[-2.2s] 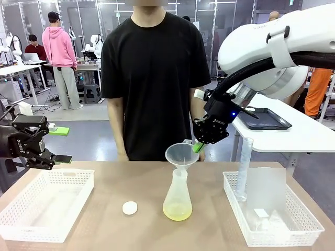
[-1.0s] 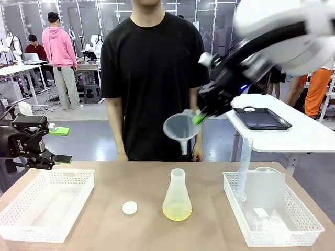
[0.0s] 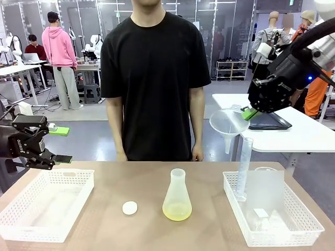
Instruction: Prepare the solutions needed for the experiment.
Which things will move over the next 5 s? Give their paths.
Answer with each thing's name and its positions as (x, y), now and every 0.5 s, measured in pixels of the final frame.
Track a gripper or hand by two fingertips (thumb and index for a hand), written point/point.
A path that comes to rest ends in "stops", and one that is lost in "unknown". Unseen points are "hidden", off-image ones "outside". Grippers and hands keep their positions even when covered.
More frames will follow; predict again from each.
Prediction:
clear plastic funnel: (230, 125) (240, 138) (250, 151) (271, 180) (271, 193) (267, 198) (260, 215) (259, 219) stops
conical flask with yellow liquid: (177, 198) (177, 198) (177, 198) (177, 198) (177, 198) (177, 198) (177, 198) (177, 188) (176, 175) (175, 165) (166, 155)
hand on the left: (128, 165)/(124, 171) (128, 165)/(124, 171) (128, 165)/(124, 171) (128, 165)/(124, 171) (128, 165)/(124, 171) (131, 147)/(128, 152) (165, 164)/(169, 181) (171, 160)/(178, 179) (169, 148)/(178, 165) (169, 140)/(178, 152) (158, 146)/(161, 157)
hand on the right: (193, 159)/(198, 162) (194, 160)/(199, 163) (195, 160)/(200, 163) (196, 161)/(200, 164) (196, 161)/(200, 164) (195, 160)/(200, 163) (200, 155)/(201, 159) (202, 153)/(202, 157) (203, 153)/(204, 155) (195, 142)/(195, 148) (171, 134)/(169, 146)
robot's right gripper: (245, 118)/(244, 118) (240, 115)/(239, 115) (255, 131)/(254, 130) (288, 174)/(287, 174) (288, 189)/(286, 188) (284, 191)/(278, 188) (288, 193)/(272, 186) (289, 193)/(271, 186) (289, 193)/(271, 186) (289, 193)/(271, 186) (286, 192)/(269, 184)

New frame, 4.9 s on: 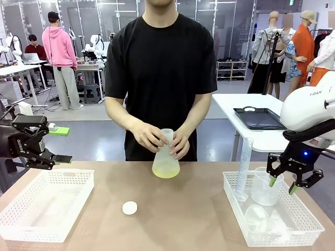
conical flask with yellow liquid: (166, 156) (165, 154) (166, 156) (164, 153) (161, 150) (159, 147) (158, 159) (154, 184) (152, 199) stops
white screw cap: (130, 208) (130, 208) (155, 140) (156, 135) (156, 130) (157, 125) (158, 136) (154, 160) (151, 174) stops
hand on the left: (162, 133)/(169, 143) (141, 198)/(129, 213) (157, 133)/(156, 146) (156, 129)/(155, 140) (155, 125)/(154, 134) (155, 121)/(153, 128) (156, 132)/(157, 141) (156, 155)/(151, 166) (153, 164)/(146, 174) (145, 154)/(143, 158) (160, 152)/(159, 156)
hand on the right: (172, 135)/(170, 146) (171, 133)/(167, 144) (172, 134)/(169, 146) (170, 132)/(165, 143) (167, 130)/(162, 140) (164, 128)/(159, 136) (173, 133)/(168, 141) (189, 144)/(188, 149) (197, 150)/(197, 153) (189, 150)/(190, 154) (194, 144)/(193, 147)
robot's left gripper: (70, 132)/(72, 158) (70, 133)/(72, 158) (70, 133)/(72, 158) (70, 133)/(72, 158) (70, 133)/(72, 158) (70, 133)/(72, 158) (70, 133)/(72, 158) (70, 133)/(72, 158) (70, 133)/(72, 158) (71, 134)/(73, 155) (85, 134)/(88, 143)
robot's right gripper: (289, 193)/(271, 186) (275, 175)/(261, 160) (266, 158)/(260, 138) (262, 154)/(260, 133) stops

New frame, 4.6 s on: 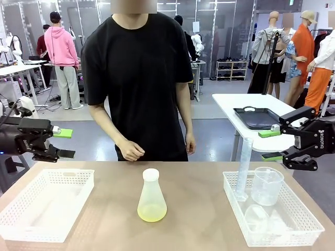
white perforated basket: (271, 210) (271, 210) (271, 210) (270, 206) (269, 195) (267, 185) (265, 166) (263, 141) (261, 116) (262, 113) (262, 114)
clear graduated cylinder: (243, 170) (243, 170) (243, 170) (243, 167) (242, 157) (241, 148) (242, 133) (244, 116) (247, 98) (249, 97) (250, 97)
clear plastic beaker: (267, 186) (267, 186) (267, 186) (266, 183) (265, 174) (263, 165) (262, 149) (260, 128) (259, 107) stops
hand on the left: (144, 152)/(142, 155) (164, 153)/(163, 156) (185, 154)/(184, 157) (208, 159)/(208, 163) (235, 170)/(237, 176) (261, 182)/(265, 189) (271, 171)/(275, 177) (269, 144)/(271, 150) (266, 117)/(268, 122) (268, 113)/(269, 119) (269, 114)/(269, 120)
hand on the right: (188, 150)/(188, 154) (195, 142)/(194, 146) (202, 134)/(200, 138) (211, 132)/(210, 137) (220, 139)/(225, 146) (230, 145)/(240, 154) (237, 137)/(248, 146) (242, 119)/(250, 125) (247, 101)/(251, 105) outside outside
robot's left gripper: (73, 135)/(75, 153) (88, 135)/(90, 143) (87, 133)/(89, 142) (106, 141)/(108, 140) (121, 152)/(126, 143) (120, 151)/(126, 142) (117, 155)/(128, 137) (117, 156)/(129, 139) (133, 178)/(146, 161) (135, 184)/(152, 169) (143, 185)/(160, 172)

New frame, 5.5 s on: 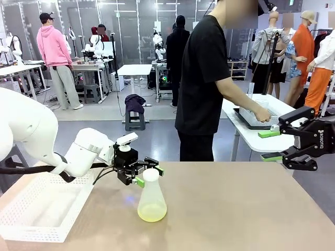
conical flask with yellow liquid: (152, 199) (152, 199) (150, 198) (149, 198) (144, 187) (139, 176) (107, 149) (70, 150) (51, 172) (55, 185) (59, 193)
white screw cap: (151, 175) (151, 175) (150, 174) (150, 173) (144, 163) (139, 153) (105, 126) (64, 126) (42, 147) (45, 162) (52, 169)
robot's left gripper: (148, 186)/(165, 173) (148, 187)/(167, 176) (152, 190)/(166, 183) (159, 187)/(163, 185) (159, 186)/(162, 184) (148, 164)/(153, 161) (114, 136)/(119, 133) (73, 138)/(78, 134) (54, 158)/(58, 154) (57, 173)/(62, 169) (65, 180)/(69, 176)

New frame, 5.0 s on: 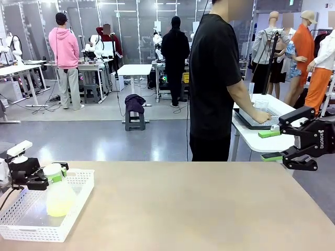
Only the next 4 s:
robot's left gripper: (65, 180)/(69, 176) (63, 184)/(71, 175) (56, 190)/(70, 175) (46, 189)/(60, 173) (32, 188)/(47, 171) (20, 186)/(34, 168) (20, 186)/(34, 168) (20, 186)/(34, 168) (11, 181)/(31, 168)

